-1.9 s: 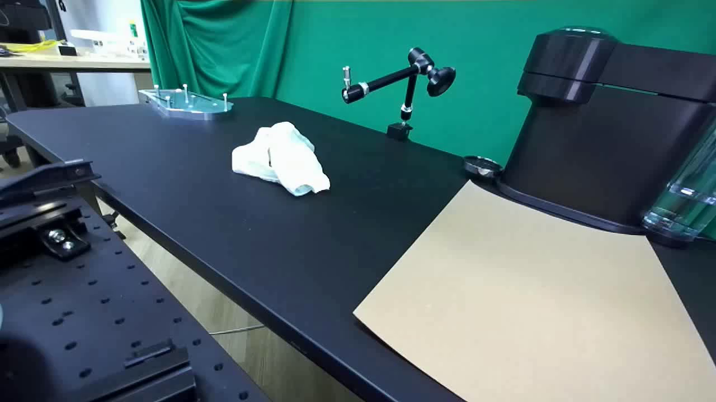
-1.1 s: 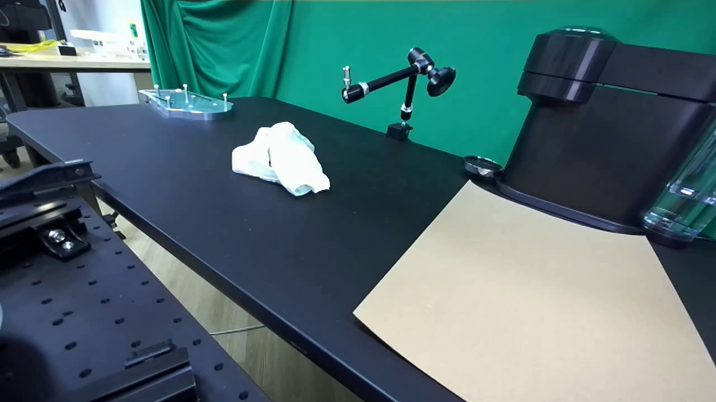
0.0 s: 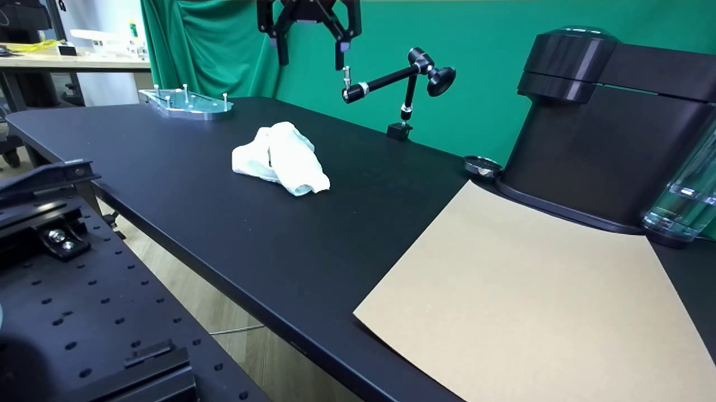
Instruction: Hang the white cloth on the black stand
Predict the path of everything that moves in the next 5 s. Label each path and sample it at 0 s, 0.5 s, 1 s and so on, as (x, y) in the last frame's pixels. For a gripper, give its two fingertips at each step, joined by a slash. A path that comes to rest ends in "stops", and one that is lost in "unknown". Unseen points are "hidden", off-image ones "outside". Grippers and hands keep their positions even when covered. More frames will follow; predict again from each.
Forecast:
white cloth: (281, 160) (281, 160) (281, 160) (282, 158) (303, 124) (323, 89) (339, 69) (344, 90) (328, 113) (313, 136) (308, 144)
gripper: (338, 69)/(287, 65) (306, 116)/(260, 106) (294, 140)/(260, 131) (280, 144)/(269, 140) (290, 114)/(288, 114) (324, 50)/(322, 50) (349, 25)/(347, 26) (363, 38)/(353, 39) (374, 42)/(342, 45) (344, 48)/(301, 52) (306, 70)/(261, 73)

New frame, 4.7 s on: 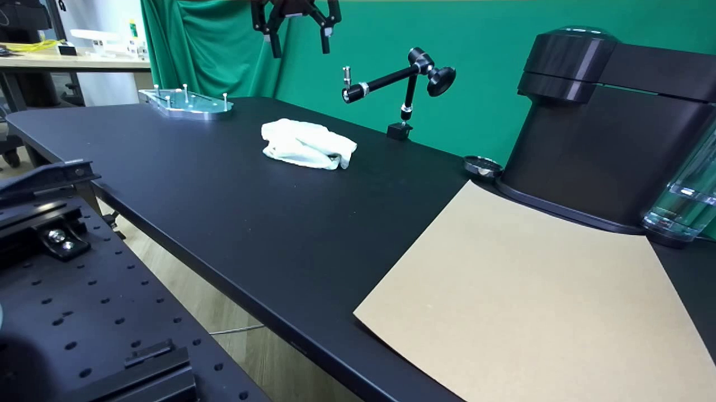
white cloth: (308, 144) (308, 144) (308, 144) (308, 144) (308, 144) (308, 140) (318, 100) (344, 52) (368, 41) (366, 59) (359, 78)
gripper: (325, 53)/(281, 57) (302, 82)/(257, 84) (297, 114)/(253, 114) (307, 128)/(266, 128) (302, 135)/(283, 135) (301, 119)/(300, 119) (324, 64)/(323, 64) outside/(356, 0) outside (379, 10)/(378, 10) (383, 13)/(364, 22)

